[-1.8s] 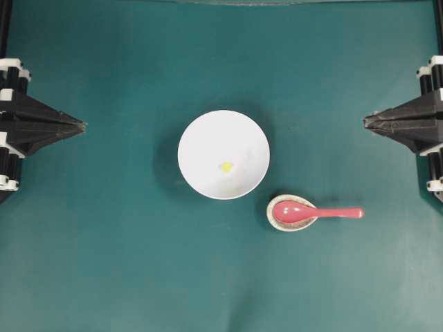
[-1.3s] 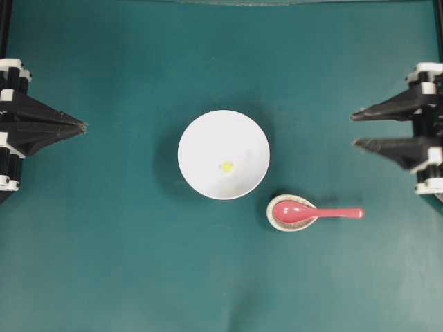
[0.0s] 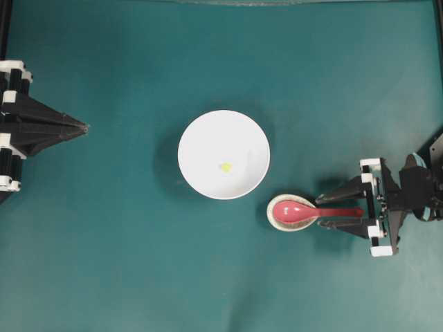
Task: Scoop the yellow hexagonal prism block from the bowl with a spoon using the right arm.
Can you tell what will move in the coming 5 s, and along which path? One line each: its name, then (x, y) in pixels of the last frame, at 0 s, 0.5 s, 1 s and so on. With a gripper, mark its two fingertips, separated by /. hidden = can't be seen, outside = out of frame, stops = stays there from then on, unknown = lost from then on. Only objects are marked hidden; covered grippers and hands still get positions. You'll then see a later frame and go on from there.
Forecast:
red spoon: (314, 212) (314, 212) (314, 212) (314, 212) (314, 212) (314, 214) (314, 206) (306, 175) (286, 136) (266, 142) (261, 148)
right gripper: (316, 201)/(318, 223) (319, 201)/(320, 222) (320, 201)/(321, 222) (320, 201)/(322, 222) (320, 201)/(323, 223) (322, 205)/(324, 222) (325, 198)/(326, 211) (320, 168)/(320, 180) (303, 128)/(303, 140) (277, 133)/(277, 143) (271, 138)/(272, 148)

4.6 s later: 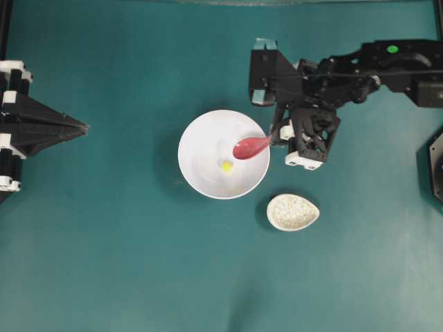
red spoon: (261, 144) (260, 149) (250, 151) (237, 150) (227, 149) (217, 149) (213, 149) (217, 146) (241, 151) (259, 163) (257, 156)
right gripper: (271, 134)/(271, 144) (271, 140)/(272, 149) (262, 142)/(264, 151) (251, 142)/(252, 152) (241, 142)/(242, 152) (231, 142)/(232, 152) (227, 142)/(228, 152) (230, 138)/(230, 149) (253, 141)/(253, 152) (271, 154)/(271, 164) (267, 149)/(267, 158)

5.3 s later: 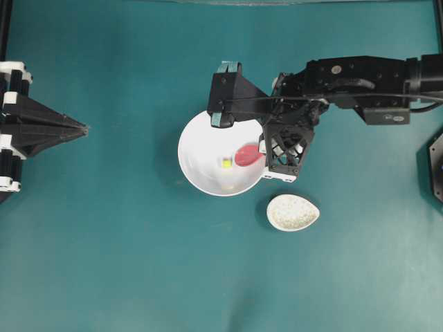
red spoon: (256, 153) (240, 151) (222, 148) (213, 143) (224, 143) (242, 150) (252, 158) (249, 164) (243, 163) (231, 161) (217, 158)
yellow hexagonal block: (226, 164) (220, 165) (212, 165) (218, 160) (218, 160) (218, 160) (219, 160) (219, 160) (218, 159) (211, 152) (214, 151)
right gripper: (264, 146)/(265, 155) (251, 145)/(252, 154) (235, 143)/(236, 152) (227, 138)/(228, 147) (236, 137)/(237, 146) (252, 144)/(252, 153) (260, 152)/(260, 161) (255, 158)/(255, 167) (249, 157)/(250, 166) (241, 155)/(241, 164) (229, 152)/(230, 161)

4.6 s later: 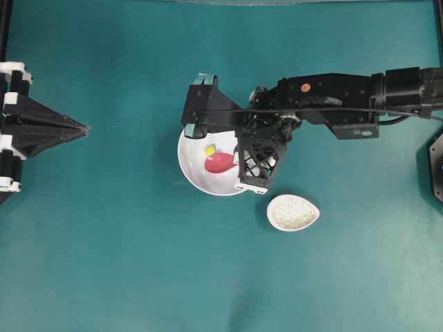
red spoon: (228, 161) (213, 157) (209, 154) (234, 154) (256, 150) (257, 146) (250, 149) (242, 151) (221, 151) (206, 147) (198, 145)
yellow hexagonal block: (210, 150) (215, 151) hidden hidden (216, 151) (216, 151) (216, 151) (216, 151) (196, 150) (184, 148) (178, 147)
white round bowl: (224, 151) (219, 151) (222, 151) (223, 151) (223, 151) (223, 151) (223, 151) (223, 151) (219, 150) (212, 149) (207, 148)
left gripper: (89, 128)/(89, 133) (89, 128)/(89, 133) (89, 129)/(89, 133) (92, 132)/(92, 137) (94, 134)/(94, 139) stops
right gripper: (238, 155)/(239, 164) (226, 152)/(227, 161) (221, 148)/(221, 157) (243, 147)/(244, 156) (264, 144)/(265, 153) (264, 139)/(265, 148) (256, 143)/(257, 152) (249, 145)/(249, 154) (233, 145)/(234, 154) (220, 142)/(221, 151) (212, 140)/(212, 149)

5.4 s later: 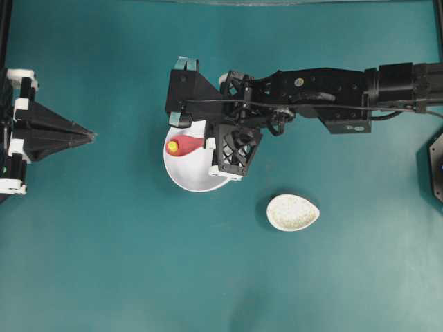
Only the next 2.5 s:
red spoon: (193, 144) (183, 140) (202, 138) (222, 136) (238, 135) (247, 134)
yellow hexagonal block: (172, 146) (168, 140) (185, 138) (201, 135) (216, 133) (226, 133)
white round bowl: (204, 147) (225, 150) stops
right gripper: (206, 138)/(207, 147) (200, 135)/(201, 145) (219, 133)/(219, 143) (238, 131)/(237, 142) (254, 129)/(253, 141) (264, 127)/(262, 140)

